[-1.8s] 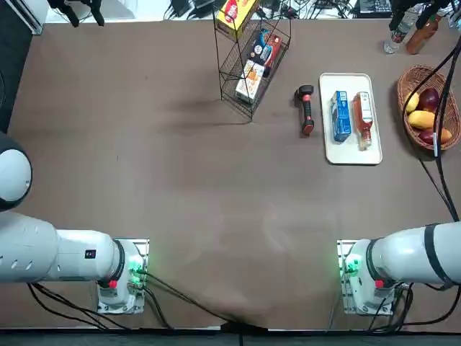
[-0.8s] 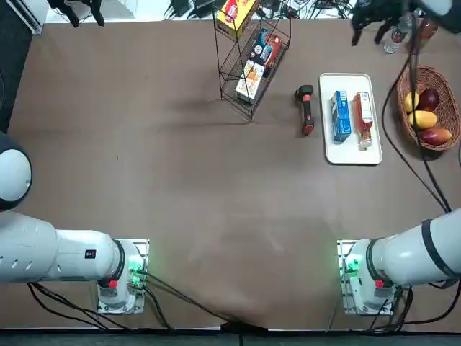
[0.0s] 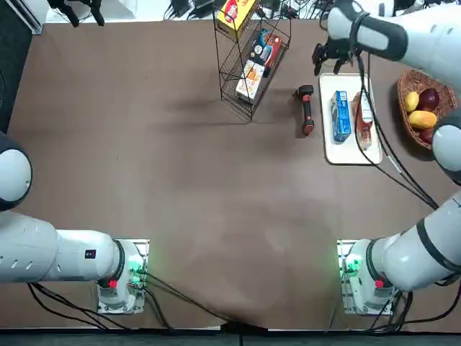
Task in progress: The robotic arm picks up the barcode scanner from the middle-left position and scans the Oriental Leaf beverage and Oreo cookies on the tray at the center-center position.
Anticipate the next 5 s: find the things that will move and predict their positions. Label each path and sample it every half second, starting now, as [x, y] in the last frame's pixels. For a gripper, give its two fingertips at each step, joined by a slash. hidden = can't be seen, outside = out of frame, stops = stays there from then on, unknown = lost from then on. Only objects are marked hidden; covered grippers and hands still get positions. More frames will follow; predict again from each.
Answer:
black and red barcode scanner: [306, 109] [306, 109] [306, 109] [306, 109] [306, 109] [307, 107] [309, 103] [310, 99] [331, 90] [352, 90] [353, 96]
right gripper: [316, 74]/[336, 73] [304, 89]/[324, 91] [298, 98]/[319, 101] [297, 103]/[316, 106] [298, 106]/[315, 109] [301, 107]/[314, 109] [304, 102]/[315, 104] [306, 97]/[316, 99] [326, 89]/[335, 91] [347, 88]/[356, 91] [348, 93]/[357, 96]

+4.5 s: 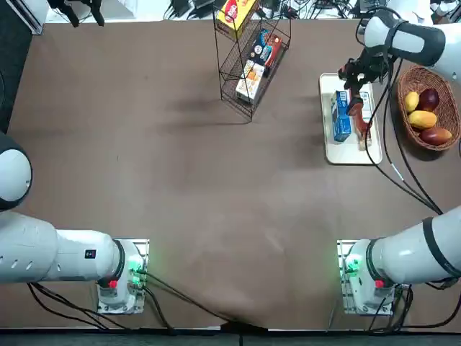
black and red barcode scanner: [352, 90] [353, 96] [353, 100] [352, 100] [362, 98] [379, 99] [384, 101] [384, 102] [382, 102] [380, 102] [372, 99]
right gripper: [347, 88]/[356, 91] [348, 93]/[357, 96] [349, 98]/[357, 101] [348, 98]/[357, 101] [357, 97]/[366, 99] [374, 97]/[383, 100] [379, 99]/[388, 102] [379, 100]/[388, 103] [377, 100]/[386, 103] [375, 100]/[384, 102] [367, 97]/[375, 100]

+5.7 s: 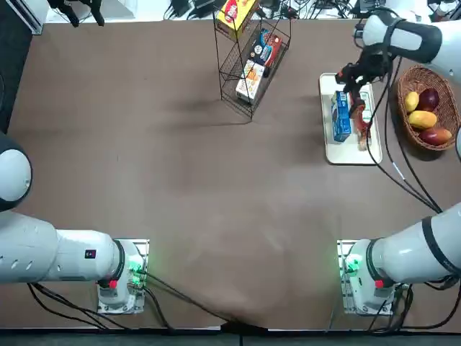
black and red barcode scanner: [352, 92] [336, 97] [328, 102] [319, 107] [317, 109] [315, 111] [313, 113] [312, 114] stops
right gripper: [347, 90]/[356, 93] [331, 95]/[339, 98] [322, 100]/[331, 103] [314, 106]/[324, 108] [312, 107]/[322, 110] [310, 109]/[319, 112] [308, 111]/[317, 113] [306, 113]/[316, 115] [304, 113]/[315, 114] [302, 106]/[318, 108] [305, 94]/[325, 95]

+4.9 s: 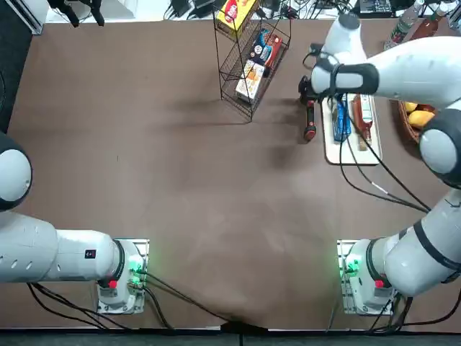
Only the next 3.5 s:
right gripper: [300, 100]/[320, 102] [328, 62]/[350, 61] [364, 27]/[388, 25] [392, 10]/[419, 9] [397, 13]/[423, 14] [394, 17]/[419, 19] [392, 19]/[419, 20] [390, 22]/[418, 21]

